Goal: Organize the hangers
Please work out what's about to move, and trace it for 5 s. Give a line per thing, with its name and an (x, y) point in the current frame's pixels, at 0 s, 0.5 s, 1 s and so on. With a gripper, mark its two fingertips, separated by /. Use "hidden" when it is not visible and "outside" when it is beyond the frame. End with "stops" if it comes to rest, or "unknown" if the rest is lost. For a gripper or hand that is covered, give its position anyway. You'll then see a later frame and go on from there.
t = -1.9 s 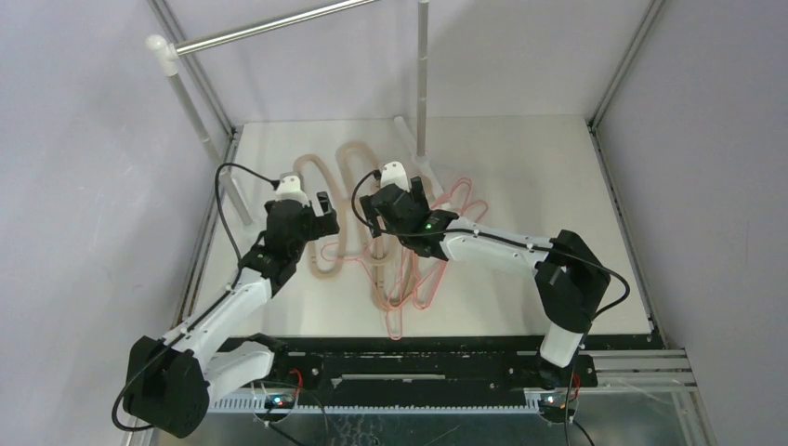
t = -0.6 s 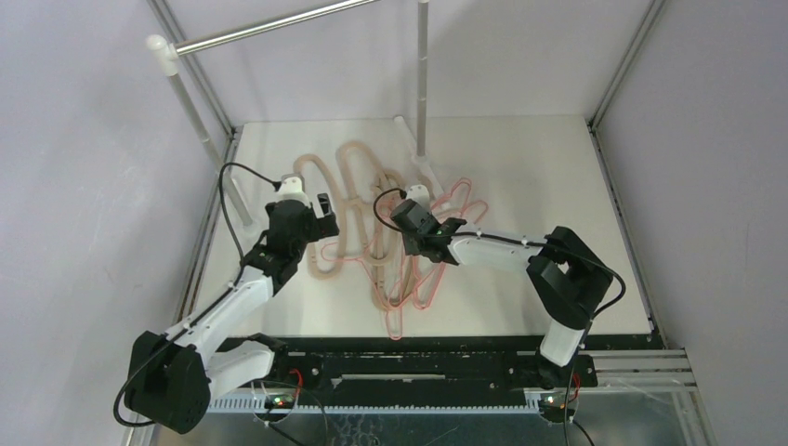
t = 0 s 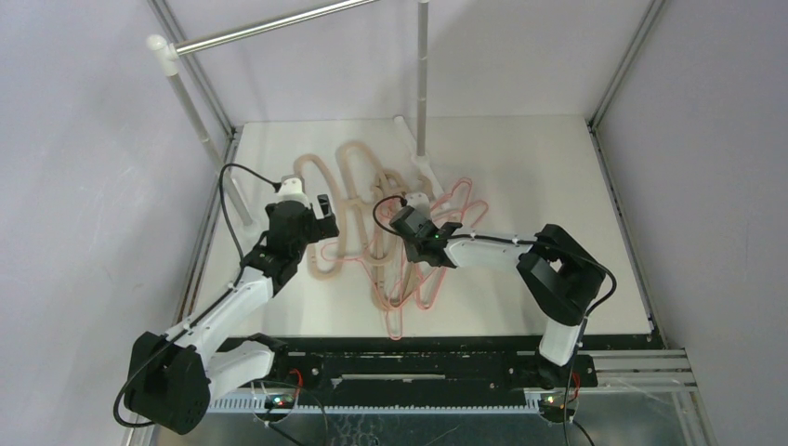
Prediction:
pink wire hanger: (404, 241) (408, 237) (417, 201) (425, 167) (399, 117) (381, 75) (377, 62) (379, 63) (380, 70) stops
robot's right gripper: (413, 251)/(417, 250) (419, 249)/(419, 249) (422, 231)/(422, 231) (424, 189)/(424, 189) (403, 136)/(403, 136) (389, 81)/(389, 81) (379, 65)/(379, 65) (388, 82)/(391, 88) (431, 124)/(446, 130) (404, 220)/(433, 214) (428, 269)/(445, 264)

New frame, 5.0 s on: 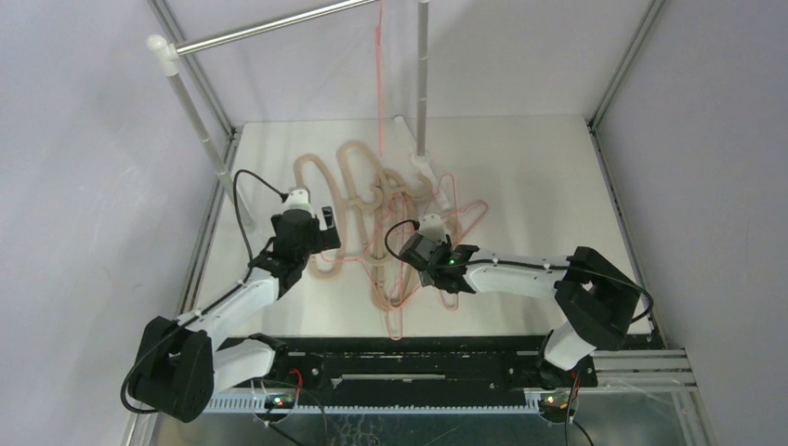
pink wire hanger: (379, 74) (383, 73) (386, 72) (381, 66) (386, 70) (381, 67) (383, 70) (383, 70) (386, 66) (403, 66) (408, 63)
pink wire hanger: (433, 237) (429, 235) (424, 234) (397, 238) (359, 216) (319, 155) (308, 91) (326, 81) (356, 73) (390, 68) (401, 65)
robot's right gripper: (429, 271)/(445, 266) (437, 276)/(440, 275) (427, 278)/(427, 278) (408, 275)/(408, 275) (373, 253)/(373, 253) (328, 194)/(328, 194) (310, 139)/(310, 139) (314, 118)/(314, 118) (349, 112)/(349, 112) (378, 97)/(378, 97) (389, 92)/(391, 93)

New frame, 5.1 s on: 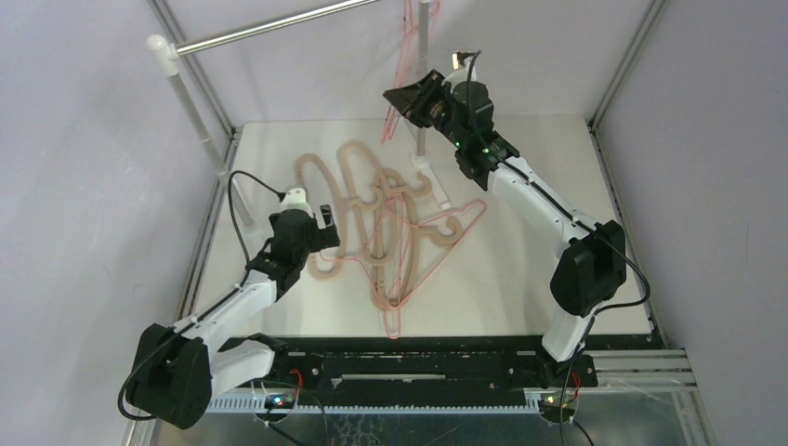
pink wire hanger: (427, 240) (427, 240) (427, 240) (427, 240) (427, 240) (427, 239) (425, 235) (423, 231) (444, 223) (423, 228) (379, 177)
pink wire hanger: (380, 264) (380, 264) (380, 264) (380, 264) (380, 264) (378, 264) (373, 265) (368, 267) (363, 271) stops
robot's right gripper: (388, 92)/(392, 95) (398, 100)/(418, 109) (392, 201)/(415, 198) (408, 276)/(422, 272) (405, 264)/(418, 263) (397, 258)/(407, 257) (401, 262)/(401, 262) (402, 256)/(402, 256) (430, 255)/(430, 255) (416, 258)/(416, 258) (364, 245)/(364, 245)

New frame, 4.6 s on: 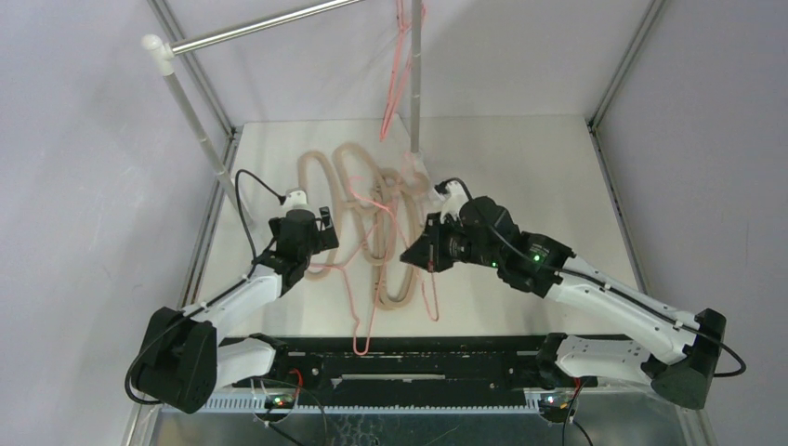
pink wire hanger: (408, 228) (372, 165) (337, 102) (331, 68) (343, 59) (358, 59) (373, 72) (365, 66) (368, 74) stops
robot's right gripper: (403, 256)/(403, 256) (357, 238)/(357, 238) (325, 128)/(325, 128) (324, 98)/(324, 98) (332, 74)/(332, 74) (349, 88)/(351, 91) (369, 99)/(382, 104) (385, 145)/(414, 139) (392, 243)/(419, 231) (358, 295)/(377, 281) (346, 312)/(362, 300)

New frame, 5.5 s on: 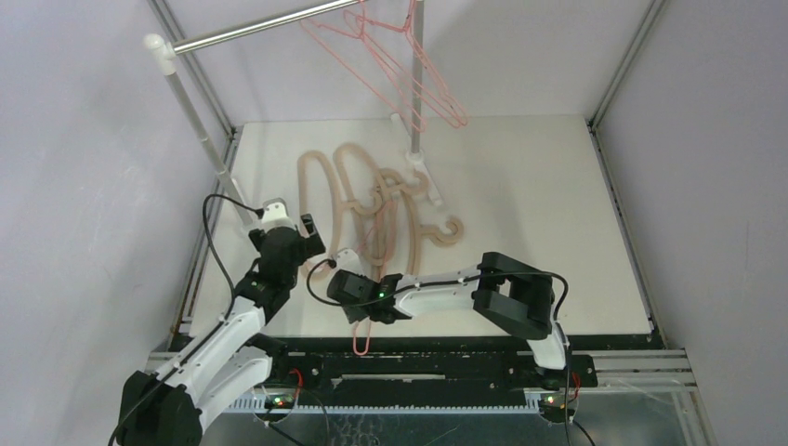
pink wire hanger: (406, 64) (408, 64) (408, 64) (408, 64) (408, 64) (408, 64) (408, 64) (408, 64) (409, 57) (391, 61) (402, 62)
pink wire hanger: (364, 63) (374, 75) (373, 74) (374, 75) (373, 74) (372, 74) (372, 73) (375, 75) (393, 68) (376, 65) (376, 71)
pink wire hanger: (362, 272) (384, 249) (377, 223) (366, 187) (346, 142) (327, 96) (331, 77) (350, 73) (378, 68) (367, 62) (389, 64)
robot's right gripper: (348, 309)/(357, 303) (372, 275)/(372, 275) (394, 235)/(394, 235) (380, 199)/(380, 199) (356, 133)/(356, 133) (344, 114)/(344, 114) (351, 99)/(351, 99) (362, 90)/(362, 90) (398, 83)/(398, 83) (416, 73)/(416, 73) (431, 99)/(451, 102)

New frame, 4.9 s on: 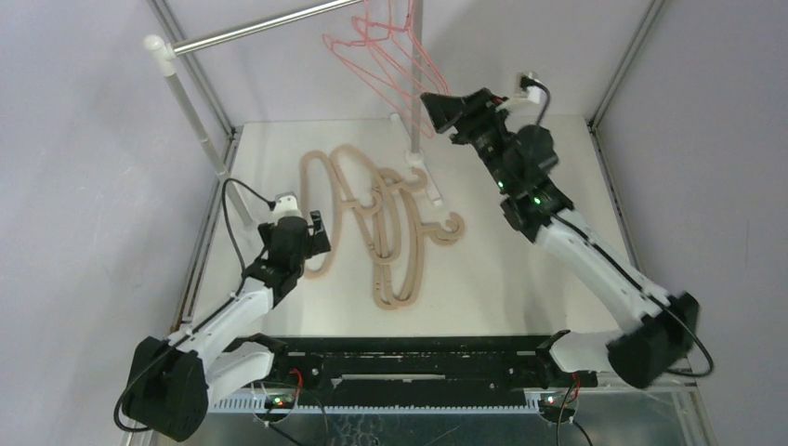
pink wire hanger: (389, 64) (388, 64) (390, 69) (370, 68) stops
beige plastic hanger: (329, 212) (328, 212) (328, 212) (331, 212) (330, 218) (313, 198) (303, 172) (301, 97) (309, 74) (308, 57) (315, 47)
robot's left gripper: (287, 241)/(320, 233) (307, 222)/(338, 219) (319, 236)/(346, 238) (340, 236)/(347, 236) (343, 241)/(343, 241) (335, 220)/(335, 220) (325, 204)/(325, 204) (328, 137)/(328, 137) (337, 117)/(337, 117) (332, 90)/(332, 90) (336, 82)/(336, 82)
robot's right gripper: (423, 95)/(440, 100) (497, 118)/(524, 120) (505, 141)/(533, 145) (513, 148)/(541, 153) (523, 156)/(550, 161) (512, 162)/(539, 167) (507, 162)/(533, 166) (499, 164)/(526, 169) (502, 170)/(529, 174) stops

